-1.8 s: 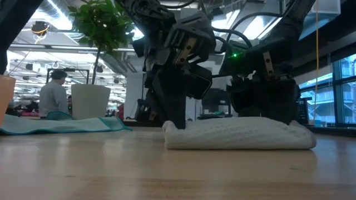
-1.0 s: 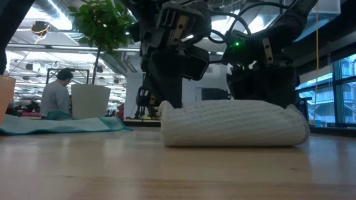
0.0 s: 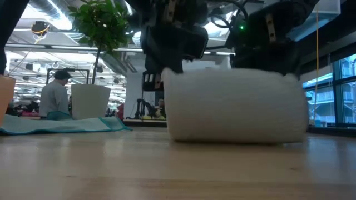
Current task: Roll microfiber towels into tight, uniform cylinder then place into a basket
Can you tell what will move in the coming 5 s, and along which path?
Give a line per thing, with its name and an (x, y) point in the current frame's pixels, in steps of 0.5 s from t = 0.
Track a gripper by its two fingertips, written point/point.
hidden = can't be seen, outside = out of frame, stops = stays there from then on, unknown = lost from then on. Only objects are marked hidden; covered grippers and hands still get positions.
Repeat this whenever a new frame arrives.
white waffle towel: (235, 107) (244, 106) (250, 109) (247, 123) (244, 129) (242, 130) (240, 131) (237, 132) (235, 133) (232, 133) (228, 132)
robot's left gripper: (170, 72)/(170, 72) (175, 90)/(175, 90) (172, 79)/(172, 79) (181, 102)/(181, 102) (187, 125)/(187, 125) (185, 133)/(185, 133) (179, 135)/(179, 135) (179, 135)/(179, 135) (179, 135)/(179, 135) (173, 127)/(177, 123) (176, 87)/(176, 83)
robot's right gripper: (290, 86)/(290, 89) (288, 98)/(288, 101) (300, 93)/(300, 96) (292, 115)/(293, 116) (287, 136)/(288, 137) (278, 134)/(281, 138) (270, 95)/(272, 107) (267, 110)/(262, 119) (270, 136)/(263, 142) (265, 135)/(258, 141) (265, 135)/(258, 141)

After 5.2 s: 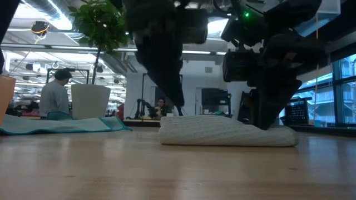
white waffle towel: (227, 132) (228, 134) (231, 132) (231, 132) (235, 132) (235, 132) (234, 132) (228, 132) (230, 130) (249, 121) (269, 113)
robot's left gripper: (182, 105)/(182, 103) (180, 139)/(180, 140) (180, 141)/(180, 142) (180, 141)/(180, 142) (183, 141)/(183, 140) (184, 140)/(184, 140) (184, 140)/(185, 140) (187, 140)/(188, 139) (187, 138)/(188, 137) (180, 96)/(180, 94) (176, 93)/(176, 91)
robot's right gripper: (264, 135)/(258, 141) (261, 128)/(254, 134) (292, 90)/(276, 99) (317, 94)/(294, 102) (301, 100)/(278, 105) (296, 116)/(278, 118) (287, 126)/(262, 124) (276, 157)/(257, 148) (270, 155)/(268, 154) (302, 145)/(299, 146) (327, 91)/(325, 94)

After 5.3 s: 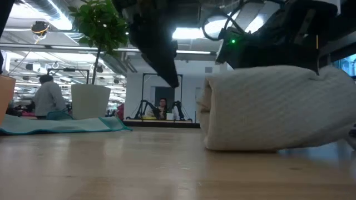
white waffle towel: (281, 108) (285, 114) (288, 121) (292, 128) (290, 125) (287, 123) (283, 120) (275, 122) (269, 123) (269, 123) (270, 127)
robot's left gripper: (177, 84)/(176, 82) (217, 77)/(217, 72) (227, 94)/(226, 90) (230, 117)/(229, 115) (229, 126)/(229, 126) (226, 144)/(226, 145) (232, 142)/(231, 144) (233, 142)/(232, 144) (205, 108)/(203, 108) (242, 82)/(240, 79) (230, 124)/(228, 124)
robot's right gripper: (314, 78)/(312, 81) (322, 101)/(320, 103) (345, 114)/(343, 117) (344, 112)/(343, 115) (344, 111)/(342, 113) (304, 106)/(304, 108) (304, 107)/(304, 109) (282, 121)/(283, 123) stops

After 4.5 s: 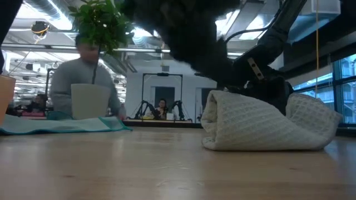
white waffle towel: (269, 123) (270, 127) (270, 128) (270, 127) (271, 129) (269, 129) (268, 130) (264, 134) (259, 132) (253, 131) (249, 131)
robot's left gripper: (242, 82)/(240, 79) (230, 124)/(228, 124) (227, 138)/(225, 137) (225, 140)/(223, 139) (224, 140)/(223, 139) (223, 139)/(222, 138) (223, 138)/(221, 137) (223, 138)/(222, 137) (223, 139)/(222, 138) (223, 133)/(222, 130) (208, 104)/(206, 100)
robot's right gripper: (282, 124)/(283, 126) (282, 124)/(283, 125) (278, 121)/(279, 123) (273, 103)/(279, 117) (267, 68)/(270, 86) (287, 59)/(276, 74) (292, 84)/(275, 94) (298, 138)/(279, 140) (291, 141)/(273, 143) (291, 141)/(273, 143) (278, 135)/(261, 137)

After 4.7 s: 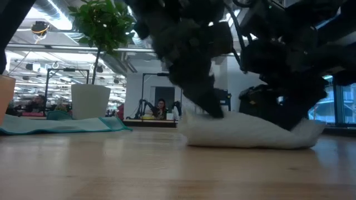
white waffle towel: (251, 131) (248, 131) (246, 131) (244, 131) (242, 132) (241, 132) (240, 132) stops
robot's left gripper: (223, 112)/(222, 108) (195, 104)/(192, 100) (143, 110)/(139, 107) (139, 75)/(137, 69) (137, 63)/(135, 56) (153, 61)/(152, 54) (161, 57)/(163, 50) (177, 73)/(186, 56) (204, 104)/(223, 93) (211, 135)/(232, 139) (210, 139)/(231, 148)
robot's right gripper: (286, 139)/(268, 140) (279, 135)/(261, 137) (282, 137)/(264, 139) (277, 134)/(259, 136) (274, 132)/(257, 134) (274, 132)/(256, 134) (274, 131)/(257, 133) (273, 131)/(256, 133) (269, 128)/(252, 130) stops

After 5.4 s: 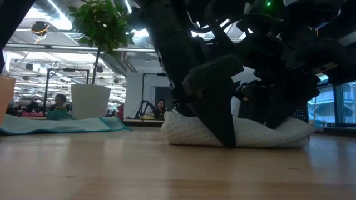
white waffle towel: (238, 131) (237, 130) (237, 128) (237, 128) (237, 128) (200, 108) (152, 56) (90, 18) hidden hidden hidden
robot's left gripper: (210, 140)/(229, 148) (215, 142)/(222, 145) (217, 143)/(219, 144) (217, 143)/(219, 145) (216, 143)/(218, 144) (186, 117)/(187, 117) (142, 60)/(143, 58) outside outside outside outside
robot's right gripper: (269, 128)/(252, 130) (269, 128)/(252, 130) (269, 128)/(252, 130) (265, 125)/(248, 128) (263, 123)/(249, 128) (263, 69)/(251, 79) (270, 29)/(258, 42) (276, 25)/(262, 39) (270, 16)/(256, 30) (261, 13)/(250, 26) (261, 13)/(249, 27)

